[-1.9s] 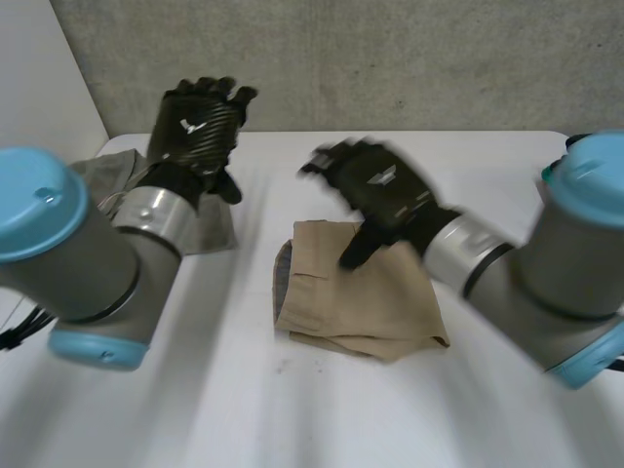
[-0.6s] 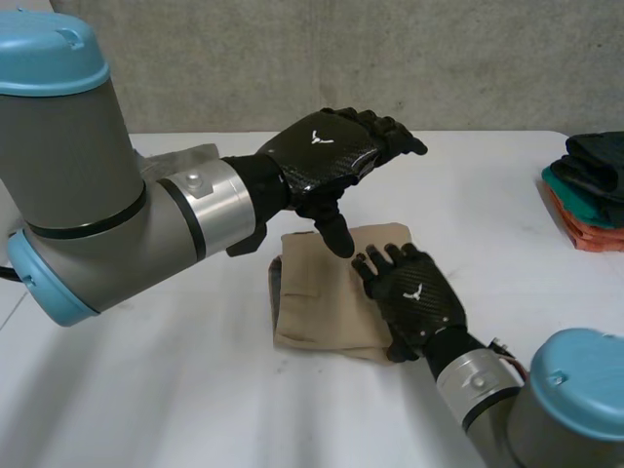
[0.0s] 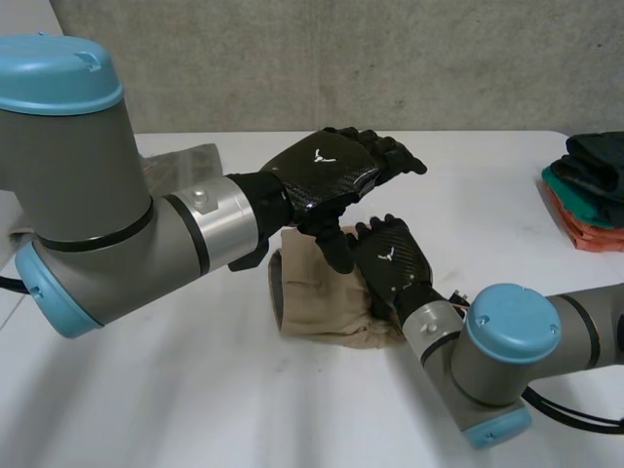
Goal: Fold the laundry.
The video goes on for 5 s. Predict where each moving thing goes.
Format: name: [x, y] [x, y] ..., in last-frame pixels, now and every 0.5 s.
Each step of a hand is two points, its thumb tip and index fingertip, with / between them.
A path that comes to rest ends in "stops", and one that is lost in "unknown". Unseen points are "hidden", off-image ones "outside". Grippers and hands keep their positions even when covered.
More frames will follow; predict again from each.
folded tan shorts: [344, 284] [344, 280] [346, 280] [345, 272] [346, 271] [349, 263] [407, 202] [541, 156] [599, 141] [600, 146] [600, 147]
left robot hand: [345, 268]/[423, 171] [341, 277]/[419, 179] [341, 280]/[419, 183] [336, 278]/[414, 179] [332, 281]/[409, 180] [330, 281]/[407, 179] [318, 260]/[390, 152] [312, 254]/[384, 146] [314, 248]/[387, 137] [311, 238]/[384, 121] [132, 200]/[165, 112]
right robot hand: [378, 313]/[349, 238] [378, 308]/[346, 232] [374, 324]/[343, 245] [371, 306]/[347, 239] [381, 316]/[355, 246] [385, 299]/[358, 236] [401, 216]/[386, 161] outside outside outside [455, 249]/[415, 158]

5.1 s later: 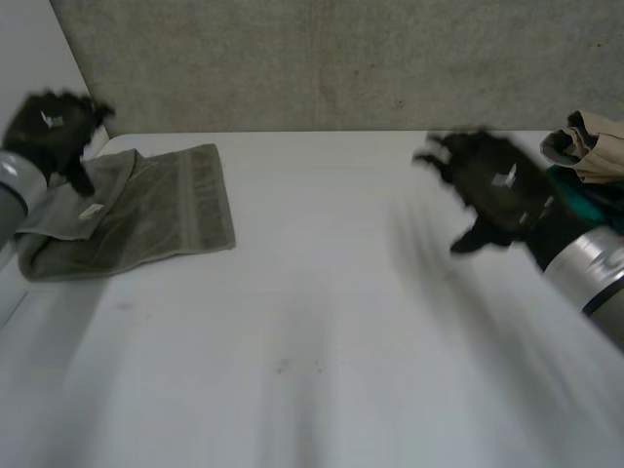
gray towel: [134, 212] [134, 212] [134, 212] [134, 212] [134, 212] [134, 212] [137, 211] [288, 187] [353, 247] stops
left robot hand: [88, 191]/[110, 111] [56, 237]/[78, 172] [65, 223]/[82, 169] [112, 189]/[128, 116] [66, 223]/[84, 165] [67, 221]/[72, 188] [75, 199]/[87, 156] [371, 193]/[392, 122] [323, 210]/[359, 110] [216, 245]/[240, 188] [199, 212]/[215, 173]
right robot hand: [455, 249]/[415, 158] [461, 338]/[418, 257] [466, 335]/[424, 254] [477, 326]/[437, 245] [478, 325]/[439, 244] [477, 325]/[438, 243] [477, 325]/[438, 243] [516, 299]/[491, 216] [526, 305]/[502, 225] [484, 369]/[453, 287] [491, 369]/[469, 286]

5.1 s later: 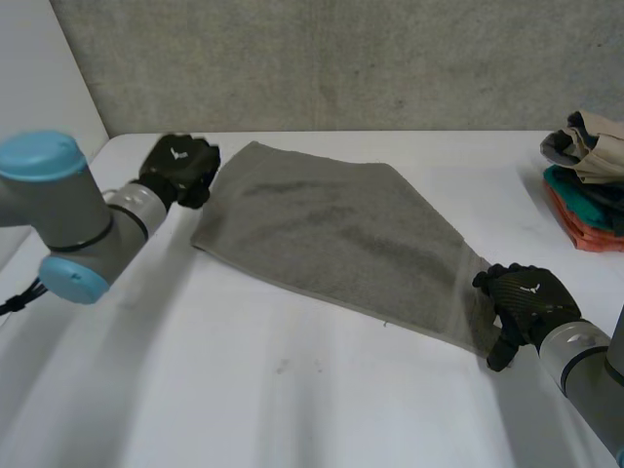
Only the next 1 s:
left robot hand: [200, 202]/[215, 166] [203, 229]/[221, 169] [197, 243]/[216, 204]
right robot hand: [494, 366]/[476, 283] [467, 351]/[446, 268] [470, 362]/[449, 280]

